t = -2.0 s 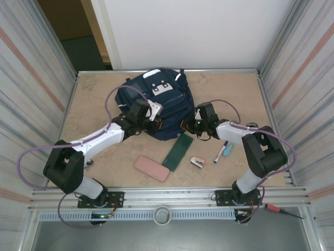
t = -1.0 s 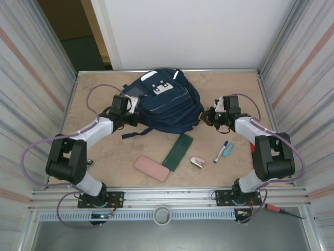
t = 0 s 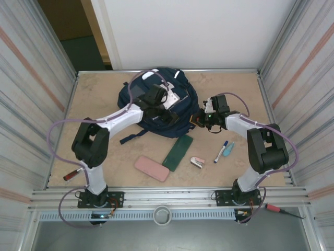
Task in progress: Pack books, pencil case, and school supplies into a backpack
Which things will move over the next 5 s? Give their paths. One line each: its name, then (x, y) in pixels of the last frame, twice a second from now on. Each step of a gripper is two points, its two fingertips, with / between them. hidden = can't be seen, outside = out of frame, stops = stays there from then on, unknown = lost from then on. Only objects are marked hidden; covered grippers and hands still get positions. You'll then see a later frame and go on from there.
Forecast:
dark green flat case: (177, 152) (177, 152) (177, 152) (178, 153) (182, 153) (185, 148) (186, 135) (180, 123) (171, 113) (162, 103) (158, 99)
left gripper: (177, 117)/(172, 125) (173, 113)/(171, 116) (160, 91)/(159, 94) (161, 93)/(160, 96) (163, 94)/(161, 97) (163, 94)/(162, 97) (162, 93)/(161, 96) (162, 91)/(161, 94) (162, 88)/(161, 90) (162, 84)/(161, 87) (162, 83)/(161, 85)
right gripper: (192, 118)/(190, 121) (192, 119)/(190, 122) (185, 127)/(182, 135) (175, 139)/(181, 147) (172, 147)/(185, 153) (176, 142)/(192, 146) (177, 126)/(191, 133) (174, 115)/(186, 123) (169, 106)/(179, 114) (164, 98)/(171, 106) (152, 119)/(159, 128)

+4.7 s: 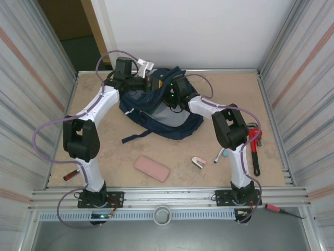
navy blue backpack: (162, 104) (162, 104) (162, 104) (162, 104) (162, 104) (162, 104) (162, 104) (162, 104) (164, 104) (173, 105) (173, 104)
pink pencil case: (152, 168) (152, 168) (152, 168) (160, 156) (181, 112) (173, 103) (173, 103) hidden hidden hidden hidden
left gripper: (162, 83)/(161, 85) (162, 83)/(161, 85) (162, 83)/(161, 85) (162, 83)/(161, 85) (162, 83)/(161, 85) (163, 84)/(162, 87) (164, 89)/(163, 93) (161, 97)/(159, 106) (141, 98)/(141, 105) (156, 124)/(154, 130) (157, 125)/(156, 131)
right gripper: (162, 94)/(168, 103) (146, 135)/(152, 144) (155, 163)/(147, 178) (162, 151)/(159, 163) (174, 106)/(186, 112) (169, 93)/(179, 102) (173, 97)/(180, 106) (187, 109)/(185, 117) (184, 111)/(185, 118) (195, 101)/(196, 106) (186, 114)/(187, 122)

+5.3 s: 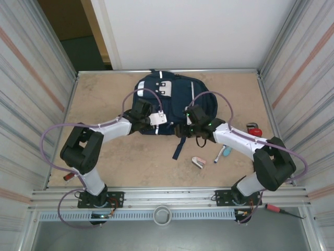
navy blue backpack: (174, 104) (174, 106) (174, 106) (173, 106) (171, 106) (168, 106) (165, 107) (160, 108) (149, 108) (146, 108) (146, 108)
left gripper: (156, 123)/(156, 127) (156, 120)/(157, 123) (156, 120)/(157, 123) (153, 120)/(153, 123) (149, 120)/(149, 123) (164, 116)/(164, 127) (174, 115)/(174, 130) (164, 124)/(164, 127) (152, 122)/(152, 125) (164, 114)/(166, 132) (168, 118)/(168, 133)
right gripper: (176, 127)/(177, 136) (165, 128)/(168, 136) (163, 125)/(164, 129) (176, 124)/(176, 127) (192, 122)/(192, 125) (191, 124)/(191, 128) (190, 126)/(190, 129) (188, 124)/(188, 127) (188, 122)/(188, 125) (183, 115)/(183, 121) (181, 117)/(181, 121)

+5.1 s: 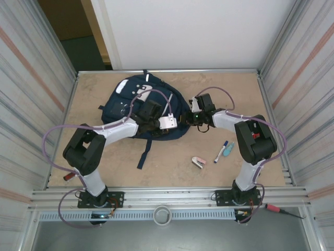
left gripper: (168, 120)/(168, 132) (160, 118)/(159, 122) (159, 117)/(158, 120) (159, 117)/(158, 120) (159, 117)/(158, 120) (156, 118)/(156, 121) (156, 118)/(157, 124) (162, 116)/(166, 129) (165, 120)/(167, 128) (162, 121)/(162, 123) (162, 121)/(162, 123)
right gripper: (181, 118)/(181, 121) (179, 117)/(179, 123) (173, 113)/(175, 118) (172, 117)/(173, 121) (171, 119)/(172, 121) (175, 116)/(175, 118) (179, 113)/(180, 116) (180, 115)/(180, 118) (179, 114)/(180, 118) (174, 115)/(175, 121) (174, 115)/(174, 119)

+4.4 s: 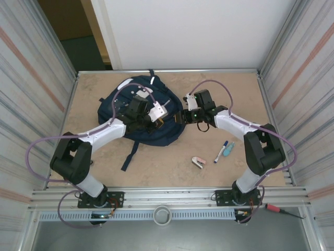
navy blue backpack: (142, 111) (142, 111) (142, 111) (142, 111) (142, 113) (141, 115) (139, 118) (141, 117) (143, 119) (147, 120) (151, 120)
left gripper: (162, 121)/(162, 123) (162, 121)/(162, 123) (162, 120)/(162, 123) (160, 120)/(161, 123) (155, 118)/(156, 122) (162, 115)/(166, 126) (153, 119)/(153, 122) (161, 117)/(166, 133) (159, 121)/(159, 124) (157, 123)/(157, 126) (155, 125)/(155, 127)
right gripper: (174, 116)/(175, 121) (174, 115)/(175, 120) (173, 114)/(174, 118) (174, 113)/(174, 116) (176, 112)/(177, 115) (173, 116)/(174, 119) (172, 114)/(172, 117) (172, 112)/(172, 116) (172, 118)/(172, 121) (179, 112)/(179, 116) (186, 107)/(185, 110)

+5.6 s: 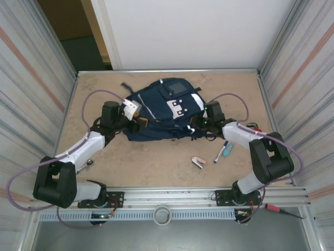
left gripper: (138, 114)/(147, 121) (162, 123)/(159, 131) (160, 125)/(158, 128) (152, 124)/(150, 126) (146, 125)/(144, 128) (142, 126)/(141, 129) (143, 127)/(142, 130) (144, 128)/(144, 131) (152, 129)/(151, 132) (159, 130)/(157, 133) (162, 132)/(160, 135)
right gripper: (192, 119)/(191, 124) (172, 114)/(173, 121) (171, 117)/(171, 120) (171, 117)/(171, 120) (171, 117)/(171, 120) (168, 116)/(168, 120) (161, 114)/(161, 119) (158, 112)/(158, 119) (169, 112)/(174, 120) (179, 111)/(190, 121) (179, 118)/(182, 124)

